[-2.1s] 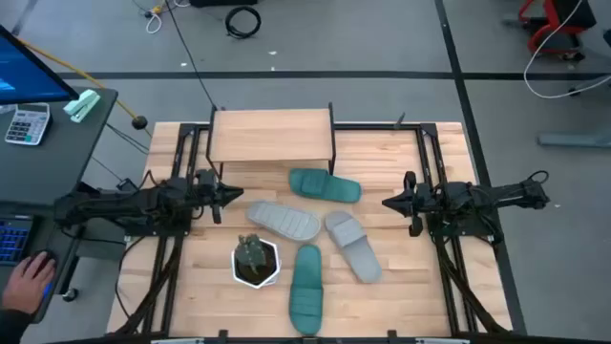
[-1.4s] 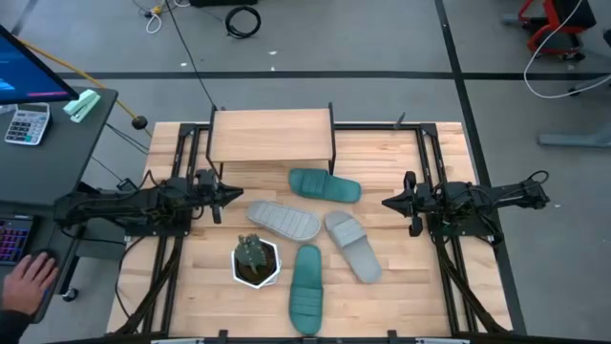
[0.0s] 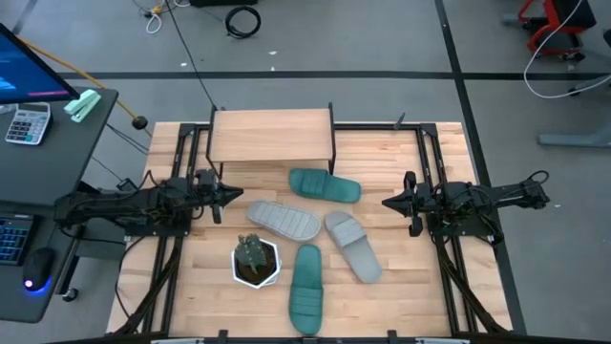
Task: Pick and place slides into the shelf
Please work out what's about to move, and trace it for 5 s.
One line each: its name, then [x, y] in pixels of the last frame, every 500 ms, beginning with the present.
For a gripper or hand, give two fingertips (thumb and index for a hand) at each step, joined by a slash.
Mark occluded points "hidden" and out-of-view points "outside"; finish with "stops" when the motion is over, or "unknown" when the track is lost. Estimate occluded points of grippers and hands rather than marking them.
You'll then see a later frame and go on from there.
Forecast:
robot's left gripper: [243, 191]/[244, 192] [243, 191]/[244, 192] [243, 191]/[244, 192] [243, 191]/[244, 192] [243, 190]/[244, 192] [243, 187]/[243, 188] [241, 182]/[241, 183] [240, 179]/[240, 180] stops
robot's right gripper: [381, 204]/[381, 203] [381, 204]/[381, 203] [381, 204]/[381, 203] [381, 204]/[381, 203] [381, 204]/[381, 203] [381, 204]/[381, 203] [381, 204]/[381, 203] [382, 200]/[382, 199] [384, 187]/[383, 187] [381, 168]/[385, 165] [366, 180]/[376, 179]

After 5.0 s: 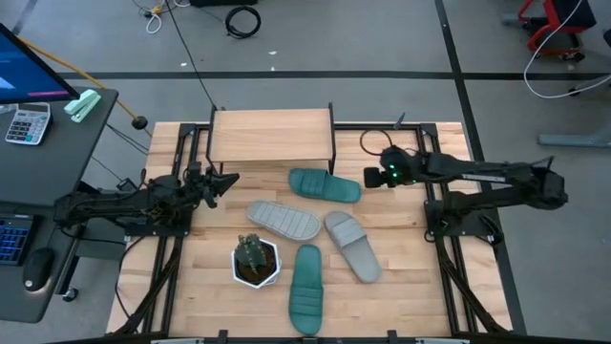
green slide sandal: [325, 185] [325, 185] [325, 185] [325, 185] [324, 186] [324, 188] [326, 192] [317, 160] [304, 119] [286, 95] [261, 98]
robot's left gripper: [240, 175]/[240, 176] [240, 176]/[240, 178] [240, 176]/[240, 178] [240, 176]/[240, 178] [240, 176]/[240, 178] [240, 176]/[240, 178] [240, 176]/[240, 178] [240, 176]/[240, 178] [233, 165]/[233, 167] [211, 142]/[211, 145] [209, 132]/[209, 135]
robot's right gripper: [366, 180]/[376, 179] [359, 188]/[375, 186] [349, 191]/[364, 190] [347, 193]/[358, 195] [351, 194]/[356, 195] [350, 198]/[352, 198] [358, 196]/[359, 196] [361, 183]/[362, 183] [352, 133]/[353, 132] [321, 117]/[322, 117] [300, 115]/[301, 114]

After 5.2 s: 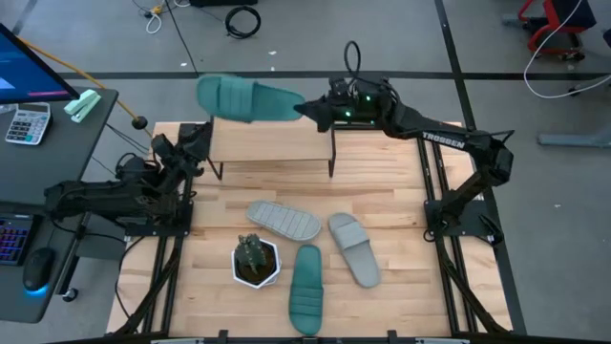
robot's left gripper: [212, 123]/[213, 128] [228, 110]/[232, 117] [214, 103]/[219, 110] [212, 97]/[214, 105] [215, 100]/[215, 109] [214, 99]/[215, 107] [209, 100]/[210, 102] [206, 101]/[207, 103] [215, 87]/[216, 89] [228, 75]/[228, 78] [232, 53]/[232, 55]
robot's right gripper: [294, 105]/[295, 103] [291, 99]/[293, 98] [311, 90]/[312, 89] [306, 99]/[307, 98] [306, 99]/[307, 97] [302, 108]/[303, 107] [301, 113]/[302, 111] [301, 122]/[302, 118] [306, 131]/[307, 126] [313, 138]/[312, 132] [319, 173]/[318, 166]

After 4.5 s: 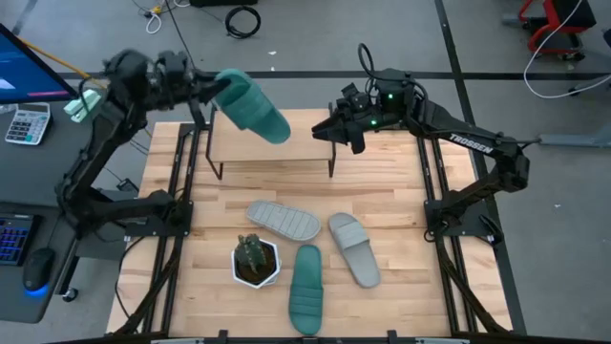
green slide sandal: [251, 106] [247, 90] [237, 111] [234, 105] [229, 114] [226, 122] [228, 119] [229, 121] [229, 125] [230, 129] [230, 132]
robot's left gripper: [228, 75]/[228, 78] [232, 53]/[232, 55] [233, 82]/[234, 84] [231, 66]/[232, 68] [225, 81]/[226, 82] [229, 87]/[230, 88] [231, 85]/[231, 87] [231, 87]/[232, 88] [232, 98]/[232, 99] [237, 102]/[237, 103] [233, 96]/[234, 97]
robot's right gripper: [313, 138]/[312, 132] [319, 173]/[318, 166] [317, 165]/[317, 158] [317, 161]/[318, 155] stops

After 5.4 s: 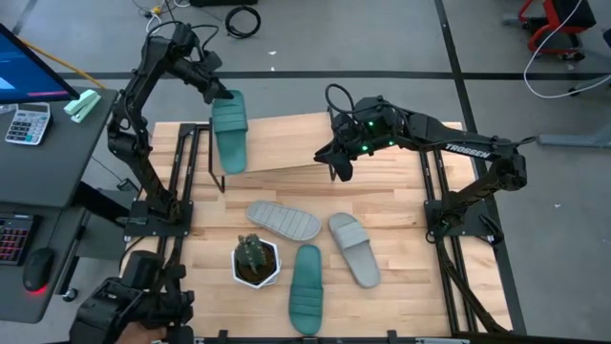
human hand: [166, 333]/[158, 322] [178, 324]/[169, 312] [182, 323]/[172, 309] [184, 325]/[174, 309] [186, 326]/[175, 310] [187, 331]/[177, 315] outside outside outside outside outside
robot's left gripper: [232, 96]/[233, 97] [235, 100]/[236, 101] [235, 99]/[236, 101] [232, 95]/[235, 100] [230, 93]/[236, 99] [237, 95]/[241, 98] [241, 95]/[241, 95] [245, 120]/[245, 121] [264, 151]/[264, 152] [254, 161]/[255, 162] [243, 170]/[243, 171]
robot's right gripper: [314, 160]/[315, 156] [314, 160]/[315, 156] [314, 160]/[315, 156] [314, 160]/[315, 156] [314, 160]/[315, 155] [320, 156]/[321, 152] [342, 141]/[343, 137] [364, 141]/[366, 137] [375, 159]/[376, 155] [370, 185]/[371, 182] [359, 213]/[360, 211]

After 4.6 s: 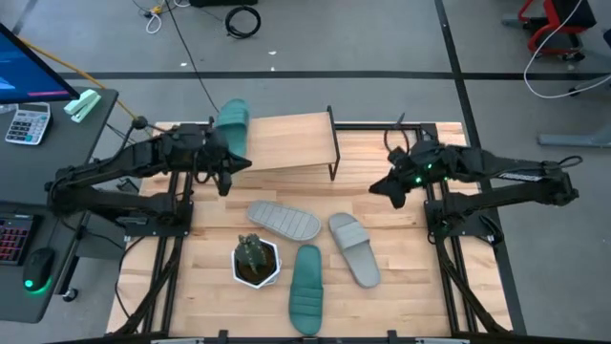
robot's left gripper: [251, 163]/[252, 164] [242, 171]/[242, 172] [238, 190]/[238, 191] [231, 204]/[230, 205] [228, 209]/[228, 209] stops
robot's right gripper: [368, 193]/[369, 190] [356, 214]/[358, 212] [346, 224]/[347, 221] [339, 233]/[340, 231] [333, 234]/[334, 232] [330, 265]/[330, 261] [325, 291]/[324, 283] [319, 297]/[318, 285] [318, 297]/[318, 283] [313, 293]/[313, 279] [301, 309]/[299, 295]

